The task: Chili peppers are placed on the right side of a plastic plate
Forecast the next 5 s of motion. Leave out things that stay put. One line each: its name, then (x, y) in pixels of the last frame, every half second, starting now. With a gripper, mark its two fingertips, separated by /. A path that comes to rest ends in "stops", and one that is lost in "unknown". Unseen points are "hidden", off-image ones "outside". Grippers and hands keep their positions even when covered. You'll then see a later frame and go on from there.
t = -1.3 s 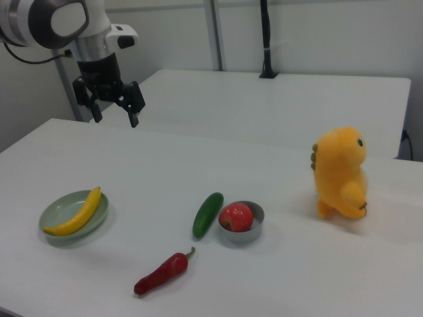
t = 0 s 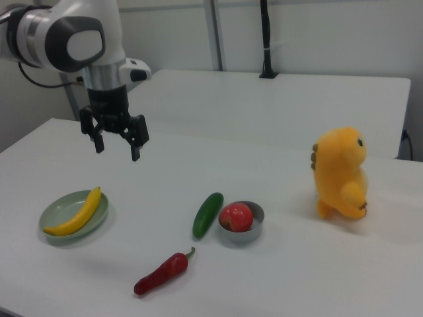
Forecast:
red chili pepper: (164, 273) (164, 273) (164, 273) (164, 274) (166, 276) (167, 277) (158, 270) (128, 245) (103, 223) (106, 227) (109, 230)
gripper: (136, 159)/(104, 152) (130, 192)/(98, 182) (135, 234)/(104, 221) (152, 257)/(122, 246) (176, 272)/(146, 261) (183, 280)/(165, 272) (180, 275)/(167, 270) (143, 238)/(131, 233) (114, 221)/(101, 218) (117, 228)/(105, 224) (122, 220)/(97, 212)

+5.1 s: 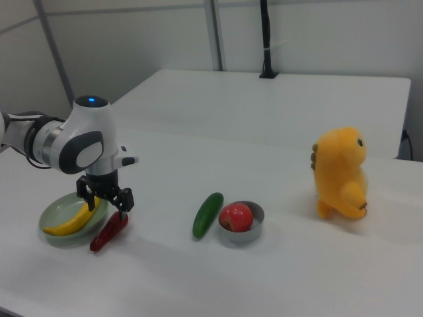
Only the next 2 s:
gripper: (123, 219)/(96, 210) (114, 197)/(87, 186) (113, 152)/(88, 141) (120, 121)/(94, 108) (130, 121)/(102, 114)

